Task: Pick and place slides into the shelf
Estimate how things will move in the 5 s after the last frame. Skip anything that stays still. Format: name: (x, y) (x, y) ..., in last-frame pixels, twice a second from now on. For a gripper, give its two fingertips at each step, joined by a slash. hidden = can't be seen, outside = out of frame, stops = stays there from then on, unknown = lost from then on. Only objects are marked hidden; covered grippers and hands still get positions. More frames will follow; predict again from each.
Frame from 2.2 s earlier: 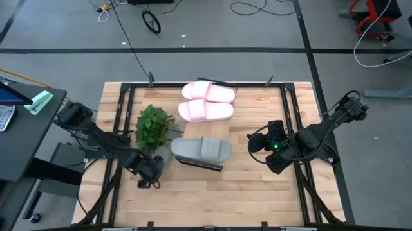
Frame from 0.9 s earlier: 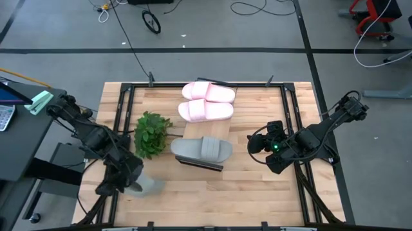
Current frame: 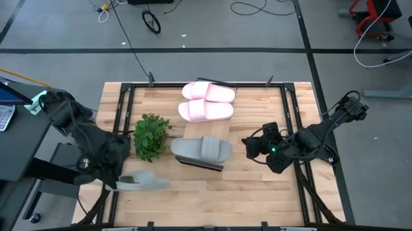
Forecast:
grey slide sandal: (137, 182) (153, 155) (168, 122) (175, 111) (176, 112) (175, 110) (173, 94) (176, 83) (175, 80) stops
robot's left gripper: (116, 188)/(115, 189) (138, 163)/(138, 163) (154, 123)/(154, 123) (164, 114)/(164, 114) (168, 117)/(168, 117) (169, 116)/(170, 116) (171, 104)/(172, 104) (174, 98)/(174, 99) stops
robot's right gripper: (242, 140)/(247, 138) (230, 144)/(232, 139) (229, 141)/(232, 135) (222, 126)/(225, 117) (210, 121)/(210, 109) (193, 123)/(193, 113) (187, 97)/(192, 96) (181, 97)/(187, 98) (175, 86)/(184, 91) (175, 81)/(184, 86) (177, 84)/(179, 85)

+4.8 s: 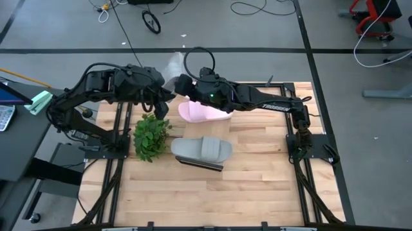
grey slide sandal: (173, 75) (179, 87) (185, 99) (196, 109) (207, 119) (208, 121) stops
robot's left gripper: (175, 95)/(175, 96) (173, 98)/(174, 102) (156, 96)/(157, 102) (153, 96)/(154, 101) (153, 97)/(154, 102) (153, 97)/(153, 102) (152, 98)/(153, 103) (152, 98)/(153, 103) (152, 96)/(153, 101) stops
robot's right gripper: (175, 84)/(180, 86) (179, 87)/(180, 88) (198, 102)/(200, 102) (219, 116)/(220, 116) (223, 114)/(224, 114) (223, 119)/(224, 119) (221, 116)/(222, 116) (220, 120)/(221, 119) (219, 118)/(219, 117) (222, 116)/(223, 116) (223, 117)/(223, 116)

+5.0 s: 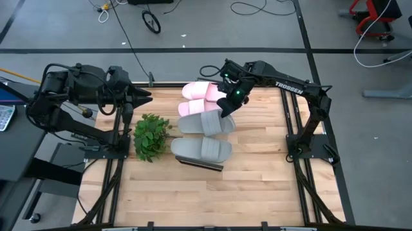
robot's left gripper: (151, 94)/(153, 99) (151, 94)/(153, 99) (151, 92)/(153, 97) (151, 91)/(152, 96) (151, 91)/(152, 96) (151, 91)/(152, 96) (151, 91)/(152, 96) (150, 92)/(152, 96) (150, 94)/(152, 99) (156, 99)/(157, 104) (168, 103)/(169, 108)
robot's right gripper: (223, 117)/(223, 116) (226, 126)/(227, 126) (226, 126)/(227, 126) (227, 127)/(228, 127) (229, 126)/(230, 126) (227, 127)/(229, 126) (228, 128)/(233, 126) (228, 119)/(234, 116) (207, 117)/(209, 114) (204, 111)/(204, 111) (205, 118)/(205, 118)

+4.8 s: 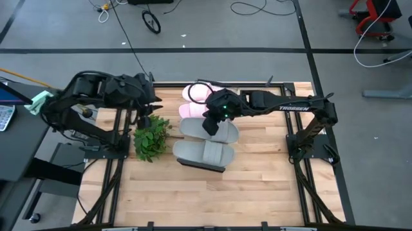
robot's left gripper: (161, 101)/(162, 106) (177, 112)/(177, 117) (180, 112)/(180, 115) (176, 111)/(176, 114) (162, 106)/(162, 109) (155, 113)/(155, 115) (149, 116)/(149, 118) stops
robot's right gripper: (203, 115)/(203, 115) (207, 122)/(207, 122) (215, 121)/(215, 121) (243, 123)/(244, 122) (244, 135)/(248, 134) (235, 136)/(239, 135) (235, 134)/(239, 133) (233, 134)/(238, 133) (227, 135)/(231, 135) (231, 134)/(232, 134) (234, 137)/(234, 137)

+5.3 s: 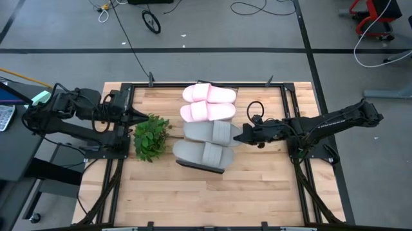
robot's left gripper: (149, 118)/(149, 119) (149, 118)/(149, 120) (149, 118)/(149, 120) (149, 118)/(149, 120) (149, 118)/(149, 120) (149, 119)/(149, 120) (149, 119)/(149, 121) (149, 119)/(149, 120) (149, 118)/(149, 119) (151, 114)/(151, 115) (162, 117)/(162, 117)
robot's right gripper: (234, 140)/(234, 140) (235, 139)/(236, 140) (232, 136)/(234, 137) (228, 139)/(232, 141) (231, 142)/(236, 143) (241, 139)/(247, 142) (243, 138)/(243, 138) (241, 137)/(241, 137) (245, 135)/(246, 135) (258, 131)/(258, 130) (261, 137)/(261, 137)

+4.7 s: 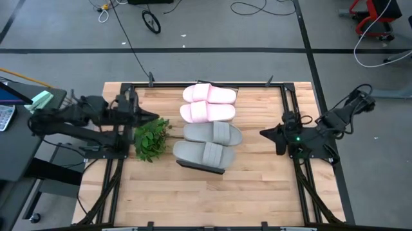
robot's left gripper: (158, 116)/(158, 116) (157, 115)/(157, 115) (142, 112)/(142, 112) (148, 121)/(148, 121) (153, 126)/(153, 126) (159, 131)/(159, 131) stops
robot's right gripper: (260, 133)/(260, 133) (262, 136)/(262, 136) (262, 135)/(262, 135) (262, 135)/(262, 135) (262, 133)/(262, 133) (265, 127)/(265, 127) (257, 137)/(257, 137) (260, 128)/(260, 128) (260, 127)/(260, 127) (257, 130)/(257, 130) (257, 137)/(257, 137)

